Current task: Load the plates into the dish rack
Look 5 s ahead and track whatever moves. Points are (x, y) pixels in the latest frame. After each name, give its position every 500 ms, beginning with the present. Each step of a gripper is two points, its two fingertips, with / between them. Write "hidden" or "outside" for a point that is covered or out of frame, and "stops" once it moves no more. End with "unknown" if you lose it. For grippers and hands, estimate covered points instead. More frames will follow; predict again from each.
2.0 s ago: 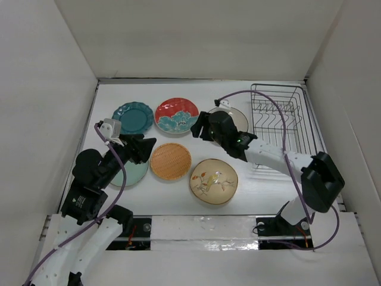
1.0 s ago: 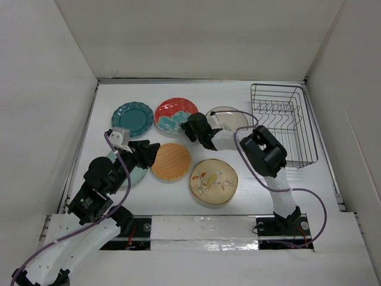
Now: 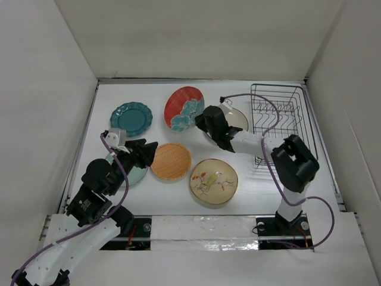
red plate with teal flower: (185, 109) (280, 83) (307, 96) (305, 96) (305, 99) (299, 106) stops
orange woven plate: (170, 161) (170, 161) (170, 161) (170, 161) (170, 161) (170, 161) (170, 161) (170, 161) (170, 161) (172, 158) (229, 109)
robot's left gripper: (146, 139)/(157, 142) (140, 140)/(151, 143) (140, 141)/(151, 145) (140, 141)/(151, 145) (141, 141)/(152, 145) (140, 141)/(152, 145) (143, 142)/(147, 143) (140, 141)/(143, 142) (139, 141)/(145, 142) stops
robot's right gripper: (197, 116)/(198, 117) (287, 92)/(288, 93) (325, 95)/(326, 95) (324, 86)/(325, 86) (320, 89)/(321, 89) (306, 94)/(317, 95) (273, 67)/(287, 68) (177, 120)/(186, 115) (182, 154)/(191, 150) (182, 154)/(182, 154) (225, 103)/(225, 103)

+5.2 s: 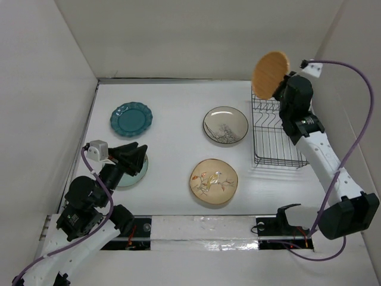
orange woven plate: (271, 75) hidden hidden (291, 111) stops
pale green plate: (127, 167) (127, 167) (127, 167) (127, 167) (127, 167) (127, 167) (127, 167) (139, 165) (210, 129) (284, 92) (291, 100)
robot's left gripper: (138, 142)/(146, 144) (138, 142)/(147, 145) (139, 142)/(147, 145) (140, 142)/(148, 144) (143, 140)/(145, 140) (140, 139)/(144, 139) (140, 140)/(144, 140) (137, 141)/(142, 141) (133, 142)/(138, 144) stops
robot's right gripper: (280, 83)/(280, 83) (310, 93)/(310, 93) (300, 105)/(300, 105) (286, 111)/(302, 114) (206, 111)/(206, 111) (145, 158)/(152, 157) (139, 159)/(143, 159) (151, 161)/(151, 161) (230, 92)/(230, 92) (304, 80)/(304, 80) (305, 85)/(305, 85)

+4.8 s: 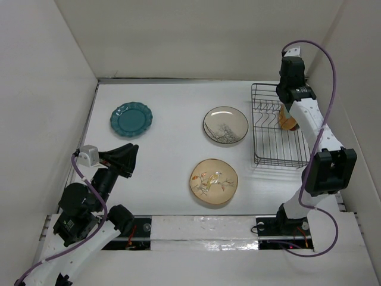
pale green plate: (291, 98) (288, 105) (286, 109) stops
tan plate with bird: (214, 181) (214, 181) (214, 181) (214, 181) (211, 180) (204, 177) (204, 173) (287, 86) (286, 93) (279, 105) (278, 108)
robot's right gripper: (303, 84)/(303, 84) (294, 100)/(294, 100) (285, 96)/(303, 98) (234, 150)/(234, 150) (228, 186)/(242, 191) (219, 186)/(223, 189) (216, 180)/(216, 180) (301, 94)/(301, 94) (302, 91)/(302, 91) (291, 104)/(291, 104) (273, 106)/(290, 110)

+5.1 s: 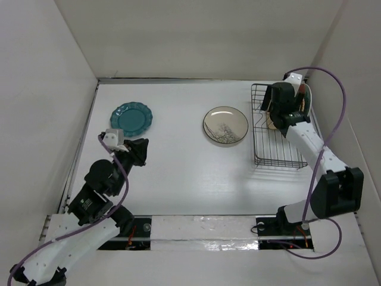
beige plate with tree: (226, 125) (226, 125) (226, 125) (226, 126) (221, 129) (202, 134) (197, 123) (197, 122) (237, 99) (269, 94) (275, 102)
robot's left gripper: (144, 139)/(148, 139) (182, 131)/(185, 131) (200, 130)/(210, 127) (208, 127)/(212, 125) (200, 132)/(201, 131) (182, 134)/(183, 134) (176, 123)/(177, 122) (172, 124)/(173, 123) (148, 112)/(165, 113) (141, 127)/(161, 130) (143, 127)/(163, 129)
robot's right gripper: (270, 102)/(289, 107) (251, 122)/(252, 122) (233, 134)/(241, 134) (231, 134)/(238, 133) (227, 136)/(237, 136) (216, 137)/(231, 137) (209, 131)/(223, 133) (211, 121)/(211, 121) (245, 100)/(246, 100) (285, 81)/(286, 81) (287, 94)/(288, 94)

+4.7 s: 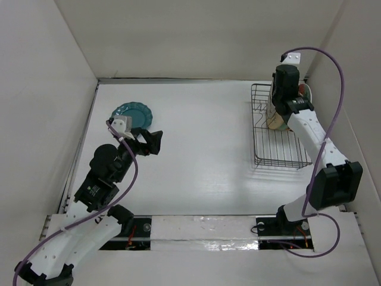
beige plate with tree: (275, 98) (275, 105) stops
dark teal scalloped plate: (132, 119) (132, 119) (132, 119) (132, 119) (132, 119) (132, 118) (135, 116) (137, 115) (146, 117) (154, 120) (172, 112)
robot's left gripper: (141, 128)/(161, 131) (145, 127)/(164, 129) (159, 125)/(169, 125) (158, 117)/(159, 116) (116, 130)/(123, 118) (122, 136)/(126, 127) (124, 127)/(125, 125) (125, 122)/(125, 120) (130, 124)/(131, 123) (137, 126)/(137, 125) (142, 126)/(142, 125)
robot's right gripper: (285, 87)/(286, 87) (285, 96)/(286, 96) (268, 104)/(282, 108) (271, 92)/(290, 101) (253, 92)/(272, 97) (237, 97)/(255, 98) (233, 98)/(251, 100) (215, 103)/(216, 103) (184, 110)/(195, 111) (171, 119)/(181, 123) (172, 115)/(172, 116)

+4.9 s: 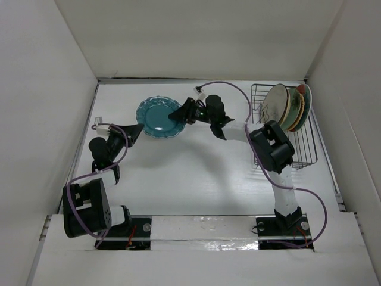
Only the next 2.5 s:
dark teal scalloped plate: (161, 117) (205, 98) (248, 87) (273, 98) (268, 106) (266, 108)
robot's left gripper: (142, 124)/(142, 123) (143, 124)/(145, 119) (164, 120)/(178, 124) (152, 120)/(171, 125) (150, 120)/(170, 124) (148, 120)/(168, 123)
robot's right gripper: (169, 118)/(172, 119) (188, 108)/(189, 108) (261, 82)/(265, 83) (285, 91)/(288, 92) (271, 102)/(274, 102) (265, 91)/(285, 94)

